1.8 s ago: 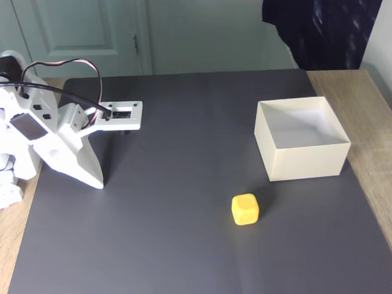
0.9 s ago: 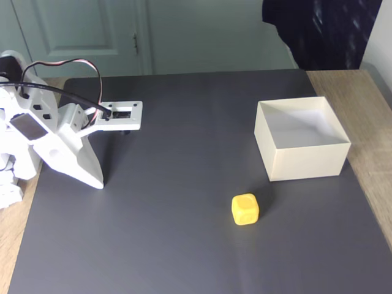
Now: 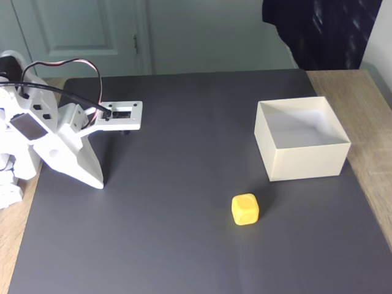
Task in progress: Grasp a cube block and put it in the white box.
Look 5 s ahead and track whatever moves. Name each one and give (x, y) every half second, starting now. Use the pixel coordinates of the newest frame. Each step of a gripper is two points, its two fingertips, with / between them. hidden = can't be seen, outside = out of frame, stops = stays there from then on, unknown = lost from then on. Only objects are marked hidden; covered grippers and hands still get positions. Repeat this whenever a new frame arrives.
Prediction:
gripper: (108, 181)/(108, 181) (108, 181)/(108, 181) (108, 181)/(108, 181) (109, 176)/(110, 175) (122, 167)/(125, 162) (150, 156)/(157, 150) (212, 168)/(233, 153) (239, 209)/(266, 192) (252, 225)/(279, 208) (253, 225)/(279, 209) (254, 231)/(278, 216)

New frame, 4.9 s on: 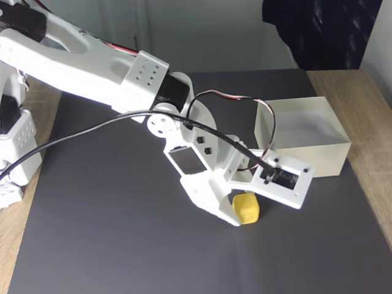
yellow cube: (246, 208) (248, 208) (251, 207) (249, 207) (253, 184) (259, 131) (297, 65) (307, 83) (306, 108) (305, 133) (304, 152)
gripper: (254, 231)/(278, 215) (259, 227)/(275, 216) (258, 226)/(271, 218) (254, 223)/(266, 215) (259, 202)/(271, 193) (267, 143)/(278, 131) (309, 58)/(316, 44) (324, 90)/(331, 77) (322, 109)/(329, 97) (327, 114)/(341, 91) (324, 119)/(333, 104)

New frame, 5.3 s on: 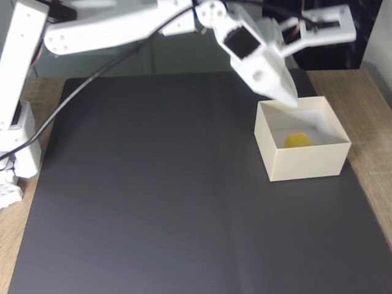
gripper: (315, 100)/(317, 96) (279, 65)/(279, 65) (220, 88)/(221, 88) (188, 112)/(188, 112) (165, 131)/(165, 131) (149, 142)/(150, 141) (143, 147)/(144, 144) (128, 165)/(128, 164) (113, 181)/(113, 181) (110, 182)/(110, 182) (108, 183)/(108, 183)

